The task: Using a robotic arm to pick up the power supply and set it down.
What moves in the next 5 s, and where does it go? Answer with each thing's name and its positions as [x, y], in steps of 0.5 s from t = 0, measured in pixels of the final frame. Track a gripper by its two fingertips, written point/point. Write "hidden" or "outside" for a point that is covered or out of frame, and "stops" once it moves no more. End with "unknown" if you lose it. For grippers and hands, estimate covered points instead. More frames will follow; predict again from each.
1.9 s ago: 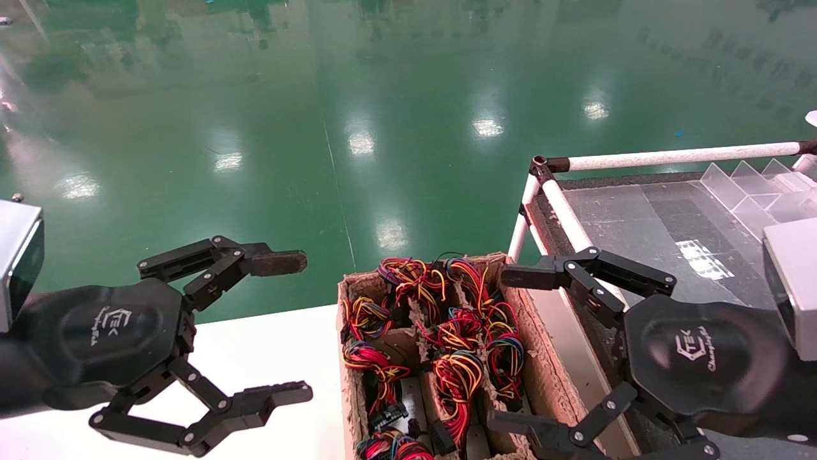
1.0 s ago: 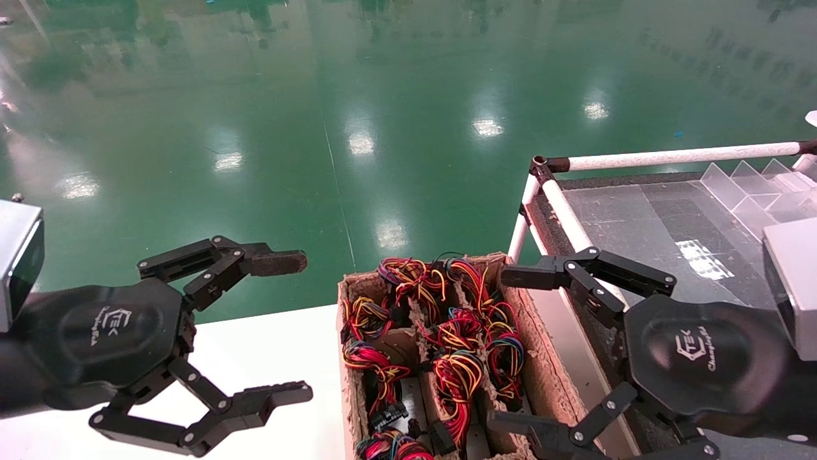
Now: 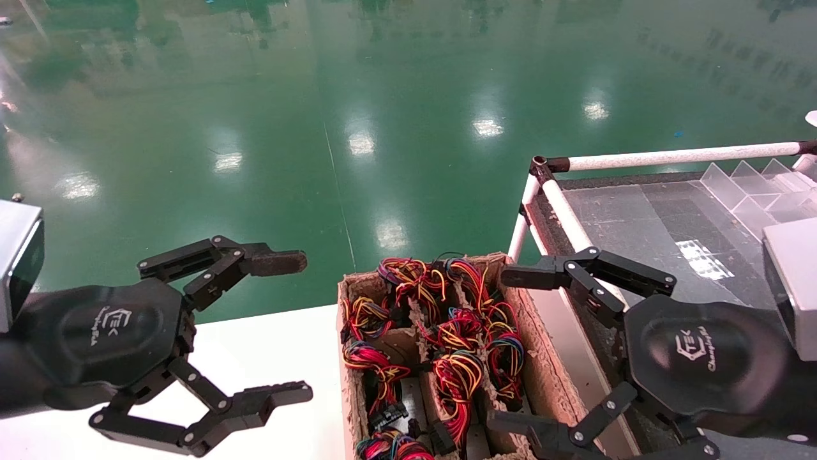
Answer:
robot's left gripper: [291, 340]/[292, 217] [291, 340]/[292, 217] [294, 336]/[295, 220] [307, 315]/[306, 233] [317, 287]/[316, 255] [318, 274]/[318, 267] [318, 279]/[317, 262] [313, 302]/[311, 243] [299, 329]/[299, 224] [292, 340]/[292, 218] [291, 340]/[292, 217]
robot's right gripper: [497, 422]/[501, 310] [497, 422]/[501, 310] [497, 422]/[501, 310] [497, 422]/[501, 310] [497, 422]/[501, 310] [497, 422]/[501, 310] [497, 422]/[501, 310] [497, 422]/[501, 310] [505, 405]/[513, 309] [520, 384]/[528, 314] [509, 366]/[512, 307]

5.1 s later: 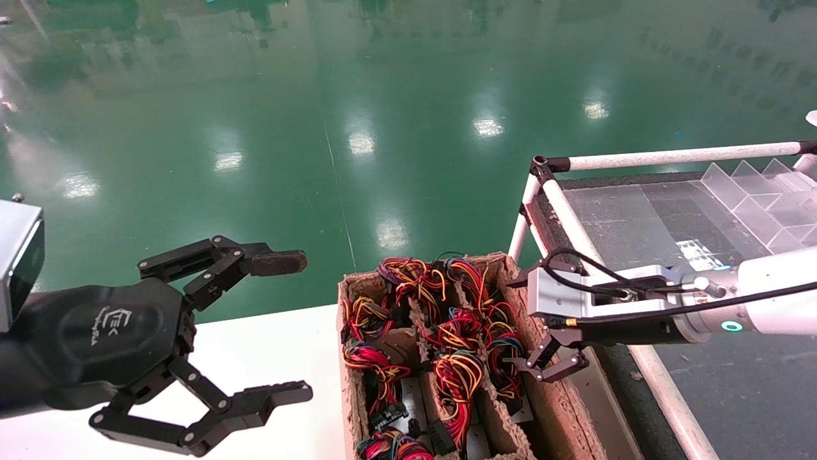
gray power supply with colored cables: [507, 382] [507, 382] [507, 382] [508, 372] [519, 319] [561, 226] [624, 170] [628, 174] [616, 169] [585, 168] [582, 166]
robot's right gripper: [509, 367]/[510, 309] [510, 372]/[507, 321] [509, 371]/[506, 340] [504, 353]/[503, 342] [518, 266]/[518, 261] [593, 104]/[596, 98] [653, 76]/[656, 71] [653, 105]/[655, 100] [633, 103]/[636, 98] [586, 105]/[589, 101] [578, 110]/[581, 105]

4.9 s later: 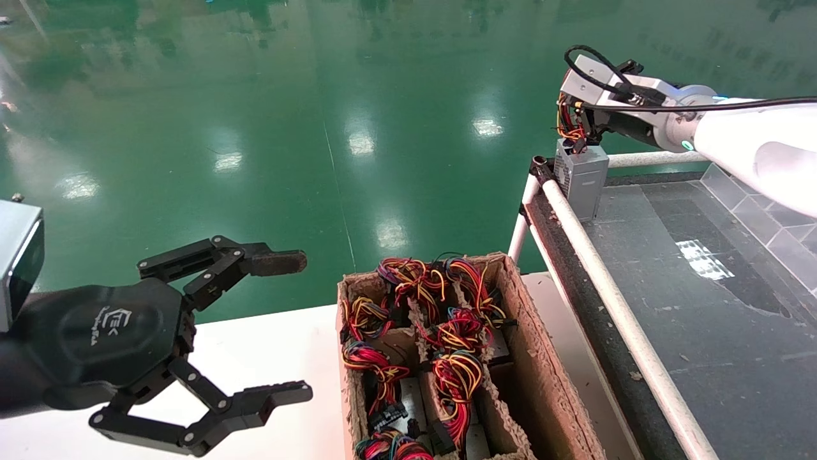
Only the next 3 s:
gray power supply with colored cables: [580, 166] [588, 166] [588, 165] [588, 165] [589, 167] [591, 173] [592, 179]
robot's right gripper: [576, 108]/[578, 104] [589, 114]/[595, 103] [594, 101]/[614, 73] [599, 59]/[643, 18] [585, 79]/[632, 34] [554, 135]/[593, 84] [513, 262]/[535, 191]

